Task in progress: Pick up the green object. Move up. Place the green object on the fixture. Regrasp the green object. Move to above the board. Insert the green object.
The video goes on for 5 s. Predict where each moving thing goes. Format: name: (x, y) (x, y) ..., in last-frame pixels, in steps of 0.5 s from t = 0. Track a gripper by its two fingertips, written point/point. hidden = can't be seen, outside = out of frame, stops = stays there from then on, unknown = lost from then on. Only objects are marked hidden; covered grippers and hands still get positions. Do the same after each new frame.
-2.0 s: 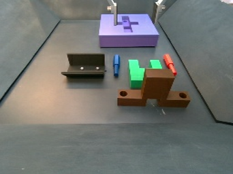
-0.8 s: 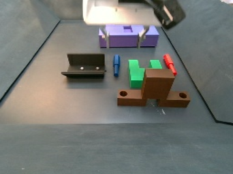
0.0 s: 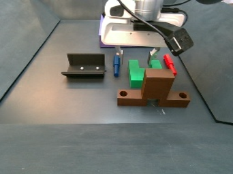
green U-shaped block: (146, 73) (147, 73) (147, 73) (147, 73) (148, 74) (149, 73) (150, 71) (151, 71) (151, 56) (142, 51) (125, 46)
gripper: (121, 62)/(146, 63) (120, 63)/(146, 65) (120, 63)/(145, 65) (121, 66)/(146, 67) (126, 67)/(141, 68) (128, 66)/(139, 67) (128, 66)/(139, 66) (129, 64)/(140, 64) (131, 51)/(143, 52) (120, 44)/(132, 45) (106, 36)/(118, 37)

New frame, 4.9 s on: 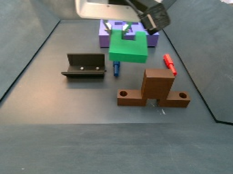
green U-shaped block: (129, 46) (111, 44) (97, 45) (90, 49) (89, 56) stops
gripper: (108, 37)/(120, 39) (93, 32)/(105, 35) (78, 29)/(90, 32) (72, 32)/(85, 34) (73, 45)/(85, 46) (68, 47)/(89, 47) (55, 32)/(83, 34) (33, 6)/(65, 10) (29, 6)/(62, 10) (37, 17)/(67, 20) (50, 28)/(79, 29)

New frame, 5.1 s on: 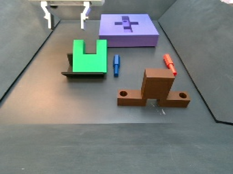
gripper: (52, 29)/(81, 30) (56, 36)/(85, 35) (58, 44)/(86, 42) (63, 52)/(89, 50) (64, 54)/(90, 52) (64, 54)/(90, 53) (71, 55)/(83, 54) (70, 54)/(82, 54) (70, 53)/(82, 52) (71, 49)/(83, 49) outside

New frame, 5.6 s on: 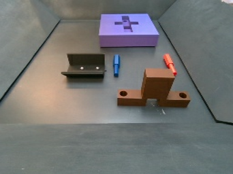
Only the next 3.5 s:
green U-shaped block: hidden hidden hidden hidden (125, 0) (124, 3) (126, 9) (127, 12)
gripper: outside outside outside outside outside outside (112, 7)/(121, 7) (113, 9)/(122, 10)

